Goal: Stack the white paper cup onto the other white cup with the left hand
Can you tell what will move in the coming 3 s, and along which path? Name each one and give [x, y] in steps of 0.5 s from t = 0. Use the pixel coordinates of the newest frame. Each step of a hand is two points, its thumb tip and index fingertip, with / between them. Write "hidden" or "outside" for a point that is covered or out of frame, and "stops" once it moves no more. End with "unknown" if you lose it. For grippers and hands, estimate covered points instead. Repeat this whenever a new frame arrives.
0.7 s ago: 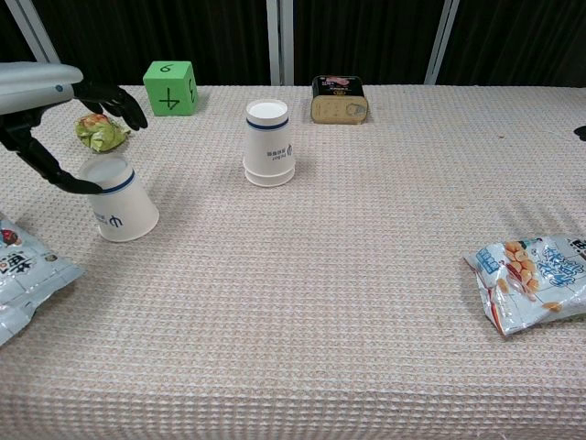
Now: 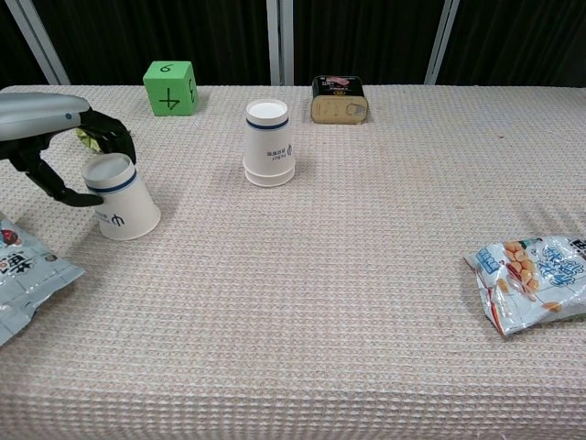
white paper cup: [122, 198] [168, 125] [247, 71] [261, 85] [265, 116] [266, 144] [266, 142]
left robot hand: [101, 200]/[133, 161] [150, 125]/[174, 85] [232, 68]/[250, 29] [251, 80]/[270, 45] [258, 114]/[277, 78] [211, 124]/[229, 75] [136, 94]/[156, 26]

